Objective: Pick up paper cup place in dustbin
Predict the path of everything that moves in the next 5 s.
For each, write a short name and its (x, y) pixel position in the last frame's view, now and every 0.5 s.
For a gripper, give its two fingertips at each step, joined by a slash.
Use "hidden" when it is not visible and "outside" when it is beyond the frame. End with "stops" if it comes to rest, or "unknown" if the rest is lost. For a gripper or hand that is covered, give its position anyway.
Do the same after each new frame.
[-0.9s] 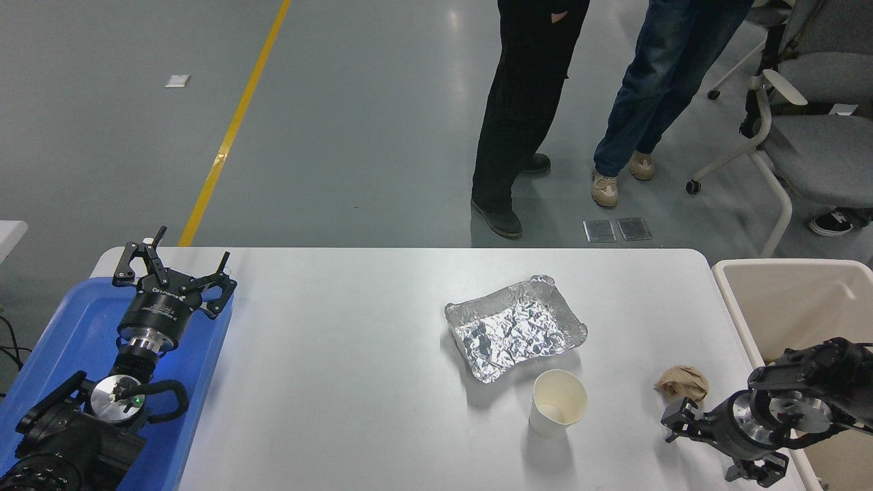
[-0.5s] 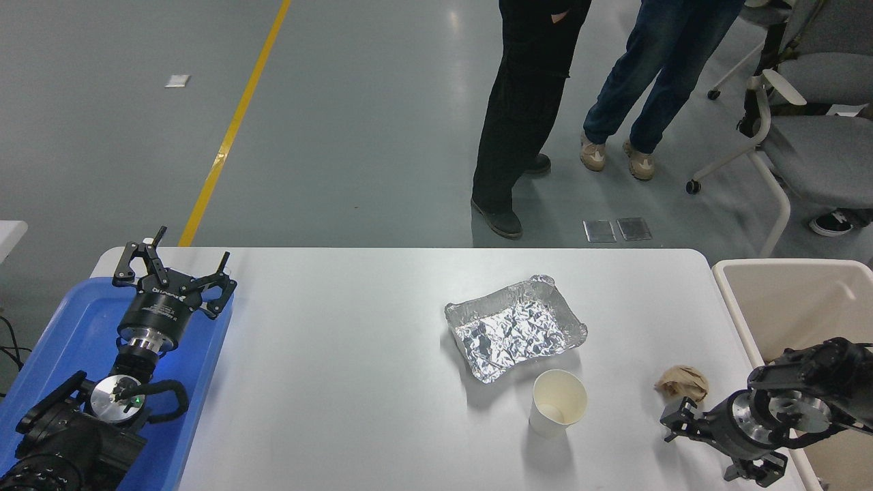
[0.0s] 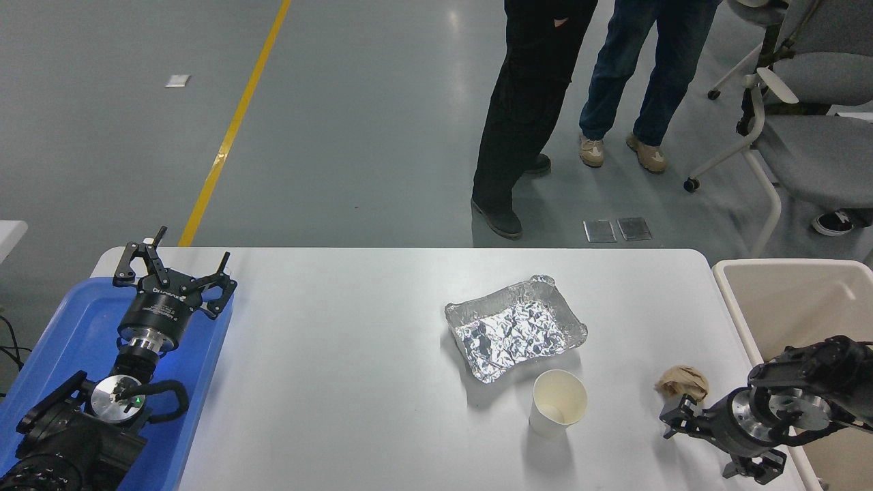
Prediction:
robot's right gripper: (673, 438)/(729, 474) (674, 439)/(729, 477) (675, 433)/(731, 471) (687, 393)/(752, 423) (665, 333)/(739, 350) (622, 281)/(697, 293) (597, 293)/(669, 304) (566, 341)/(629, 340) (559, 388)/(618, 380) (565, 396)/(604, 391) (587, 399)/(587, 399)

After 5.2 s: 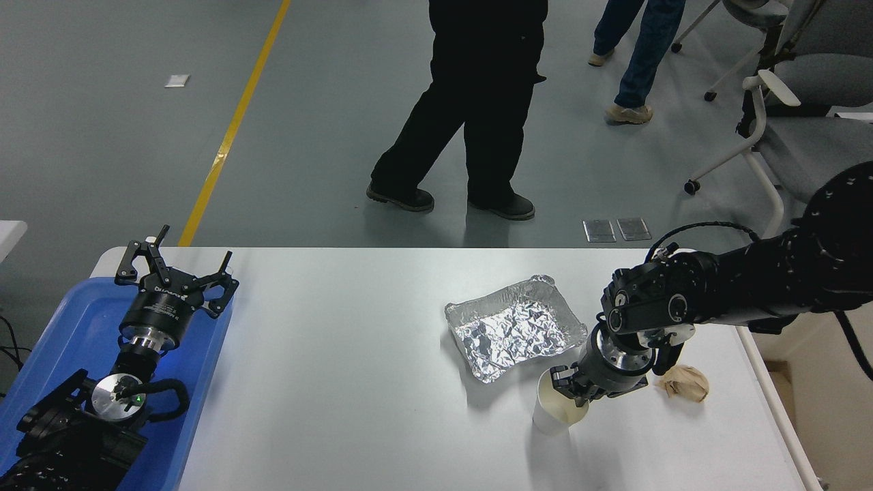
white paper cup: (561, 400) (555, 394) (569, 338) (588, 280) (638, 257) (755, 269) (854, 296) hidden hidden (820, 409) hidden
robot's right gripper: (585, 401)/(585, 401) (580, 396)/(580, 396) (599, 352)/(599, 352) (621, 276)/(621, 276) (665, 259)/(665, 259) (807, 280)/(807, 280) outside outside outside outside (847, 336)/outside

